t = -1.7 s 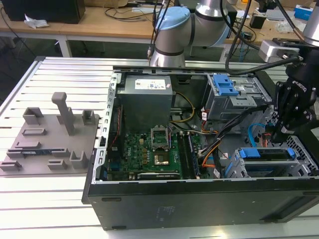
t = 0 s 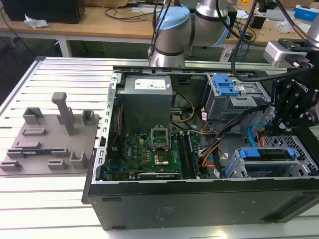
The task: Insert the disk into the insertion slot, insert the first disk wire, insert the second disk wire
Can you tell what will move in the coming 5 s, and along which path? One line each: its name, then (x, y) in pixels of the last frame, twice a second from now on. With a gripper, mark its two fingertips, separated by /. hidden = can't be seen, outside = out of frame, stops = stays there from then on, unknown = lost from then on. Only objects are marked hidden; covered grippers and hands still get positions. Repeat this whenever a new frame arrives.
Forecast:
black power connector with orange wires: (269, 132) (269, 132) (269, 132) (269, 132) (269, 132) (269, 132) (270, 132) (271, 133) (277, 138) stops
gripper: (275, 131)/(277, 133) (275, 130)/(276, 133) (275, 130)/(277, 133) (277, 130)/(278, 133) (275, 128)/(277, 131) (275, 128)/(277, 130) (276, 129)/(278, 131) (279, 132)/(280, 135) (280, 137)/(282, 140) stops

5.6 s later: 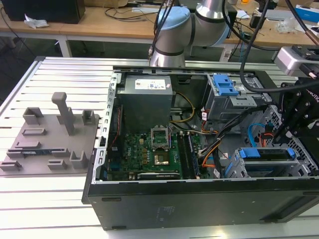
gripper: (281, 138)/(283, 141) (280, 137)/(282, 139) (281, 137)/(282, 139) (281, 137)/(283, 140) (281, 138)/(283, 141) (282, 140)/(284, 142) (282, 141)/(284, 144) (282, 141)/(284, 144) (282, 142)/(284, 145) (283, 143)/(284, 146) (283, 145)/(285, 148)

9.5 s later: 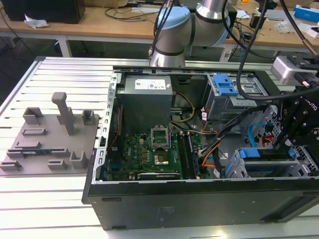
gripper: (281, 147)/(283, 150) (280, 148)/(282, 150) (284, 142)/(285, 145) (284, 142)/(285, 145) (283, 142)/(285, 144) (282, 140)/(284, 143) (282, 140)/(284, 143) (283, 141)/(284, 144) stops

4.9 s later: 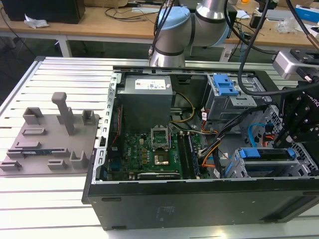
gripper: (282, 143)/(284, 146) (282, 144)/(284, 147) (282, 145)/(284, 147) (282, 145)/(284, 148) (282, 146)/(283, 149) (281, 147)/(283, 150) (281, 148)/(283, 151) (281, 149)/(283, 152) (282, 144)/(286, 152) (288, 135)/(294, 143) (288, 135)/(294, 143)

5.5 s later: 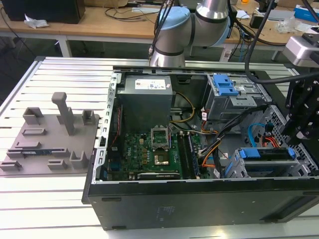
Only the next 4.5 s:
gripper: (288, 134)/(293, 143) (287, 132)/(292, 141) (282, 120)/(287, 127) (275, 120)/(280, 127) (273, 124)/(278, 131) (268, 123)/(273, 130) (269, 125)/(274, 132) stops

